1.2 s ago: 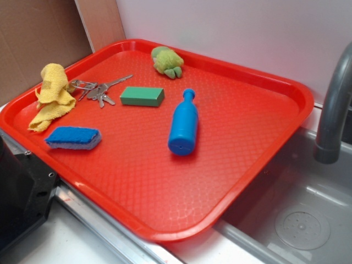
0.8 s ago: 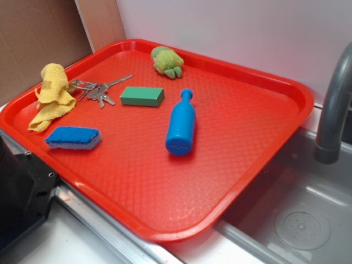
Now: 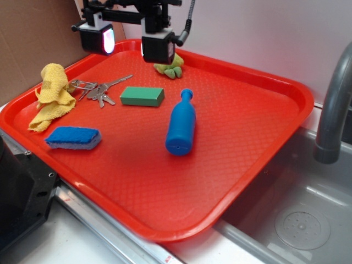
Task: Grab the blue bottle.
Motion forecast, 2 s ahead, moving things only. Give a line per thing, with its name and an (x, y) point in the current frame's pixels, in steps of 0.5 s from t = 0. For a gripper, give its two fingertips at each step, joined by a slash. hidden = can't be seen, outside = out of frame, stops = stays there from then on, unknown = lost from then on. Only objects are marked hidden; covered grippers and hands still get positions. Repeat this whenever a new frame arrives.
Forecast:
robot's right gripper: (109, 56)/(156, 62) (123, 64)/(169, 63) (165, 83)/(211, 85) (166, 122)/(210, 128) (164, 140)/(202, 147)

